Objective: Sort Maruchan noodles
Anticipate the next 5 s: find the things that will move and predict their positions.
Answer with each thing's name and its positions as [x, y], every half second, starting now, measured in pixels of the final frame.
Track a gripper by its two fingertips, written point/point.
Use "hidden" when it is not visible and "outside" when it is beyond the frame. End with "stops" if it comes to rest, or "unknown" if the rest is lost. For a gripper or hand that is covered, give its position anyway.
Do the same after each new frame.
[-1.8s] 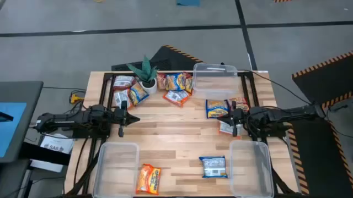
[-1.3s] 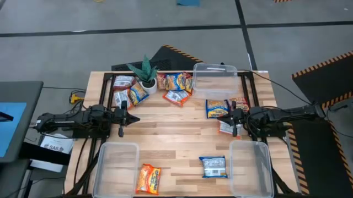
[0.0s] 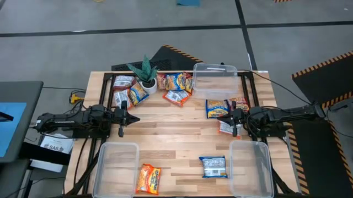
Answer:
orange noodle packet: [230, 128] [230, 128] [230, 128] [230, 128] [230, 128] [230, 128] [230, 128] [231, 126] [231, 127] [228, 122] [224, 107]
robot's right gripper: [217, 119]/[217, 118] [217, 119]/[217, 118] [217, 119]/[217, 118] [217, 119]/[217, 118] [218, 114]/[218, 113] [212, 106]/[212, 104] [223, 127]/[227, 123] [222, 125]/[226, 122] [225, 123]/[226, 123] [215, 127]/[215, 127] [206, 92]/[206, 92]

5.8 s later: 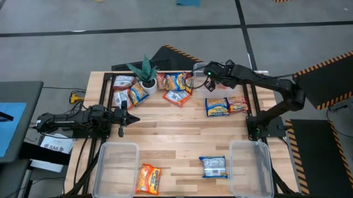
orange noodle packet: [219, 82] [215, 83] [211, 84] [207, 85] stops
orange noodle packet: [123, 100] [123, 100] [123, 100] [123, 100] [123, 100] [123, 100] [124, 101] [125, 102] [133, 107] [150, 114] [162, 118]
robot's left gripper: [140, 119]/[140, 119] [140, 119]/[140, 119] [140, 119]/[140, 119] [139, 114]/[139, 114] [129, 100]/[133, 103] [122, 95]/[129, 97] [123, 95]/[131, 97] [128, 97]/[129, 97] [134, 100]/[134, 100] [154, 112]/[154, 112] [164, 113]/[164, 113]
robot's right gripper: [215, 74]/[217, 73] [208, 84]/[212, 80] [194, 125]/[195, 118] [196, 123]/[198, 116] [196, 118]/[198, 112] [195, 118]/[198, 112] [195, 118]/[198, 112] [195, 118]/[198, 112] [195, 118]/[198, 112] [190, 127]/[190, 120] [177, 125]/[177, 115]

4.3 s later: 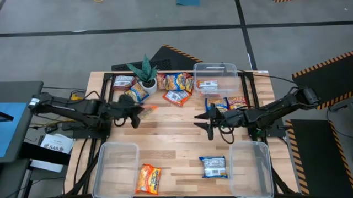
orange noodle packet: [145, 112] [157, 116] [164, 126] [162, 136] [161, 136] [162, 137] [169, 136] [181, 124] [196, 102] [215, 74] [219, 83]
robot's left gripper: [145, 108]/[145, 108] [163, 112]/[163, 112] [164, 113]/[164, 113] [161, 118]/[161, 118] [153, 124]/[153, 124] [144, 122]/[144, 122] stops
robot's right gripper: [193, 123]/[194, 117] [179, 128]/[179, 120] [174, 123]/[176, 112] [175, 140]/[174, 130] [166, 140]/[169, 131] [167, 135]/[172, 128] [173, 133]/[174, 132] [188, 121]/[188, 120] [203, 87]/[203, 87] [218, 70]/[219, 70] [220, 72]/[227, 70]

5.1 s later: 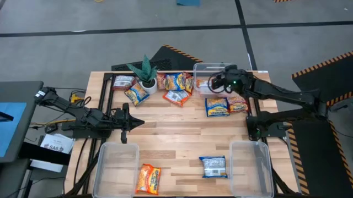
orange noodle packet: [177, 97] [177, 97] [177, 97] [177, 97] [174, 103] [187, 95] [208, 81] stops
robot's right gripper: [213, 74]/[220, 72] [177, 112]/[180, 104] [173, 108]/[176, 101] [177, 102]/[180, 97] [173, 107]/[173, 107] [187, 89]/[187, 89] [218, 72]/[218, 72] [215, 72]/[215, 72] [211, 73]/[213, 72] [201, 90]/[207, 83] [207, 111]/[211, 102]

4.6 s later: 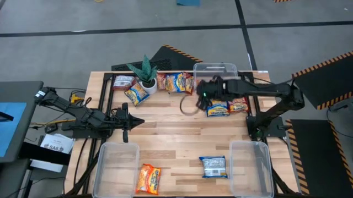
orange noodle packet: [148, 179] [148, 179] [148, 179] [148, 179] [148, 179] [148, 179] [148, 179] [162, 164] [175, 136] stops
robot's left gripper: [144, 121]/[144, 121] [147, 114]/[147, 114] [156, 128]/[156, 130] [150, 126]/[151, 127] [150, 119]/[150, 119] stops
robot's right gripper: [199, 96]/[204, 88] [209, 113]/[214, 104] [202, 131]/[205, 122] [174, 158]/[172, 149] [158, 170]/[158, 170] [152, 179]/[152, 179] [155, 173]/[155, 173] [172, 156]/[172, 155] [191, 126]/[191, 126] [189, 122]/[189, 121] [181, 138]/[181, 131]

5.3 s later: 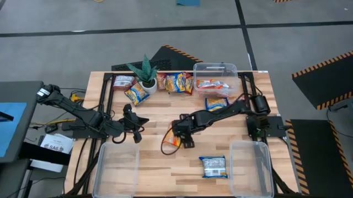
orange noodle packet: [176, 134] [181, 131] [188, 124] [201, 103] [213, 81] [218, 73] [219, 76] stops
robot's left gripper: [149, 119]/[149, 119] [149, 119]/[149, 119] [140, 117]/[140, 117] [138, 115]/[138, 115] [138, 115]/[138, 115] [138, 115]/[138, 115] [138, 115]/[138, 115] [139, 117]/[139, 117] [140, 118]/[140, 118] [144, 114]/[144, 114] [149, 108]/[149, 108]
robot's right gripper: [182, 140]/[180, 130] [184, 136]/[183, 130] [192, 126]/[192, 126] [211, 81]/[211, 81] [226, 73]/[227, 73] [224, 76]/[226, 75] [222, 75]/[230, 73] [196, 104]/[199, 97] [203, 118]/[206, 111] [197, 114]/[200, 107] [195, 114]/[198, 107]

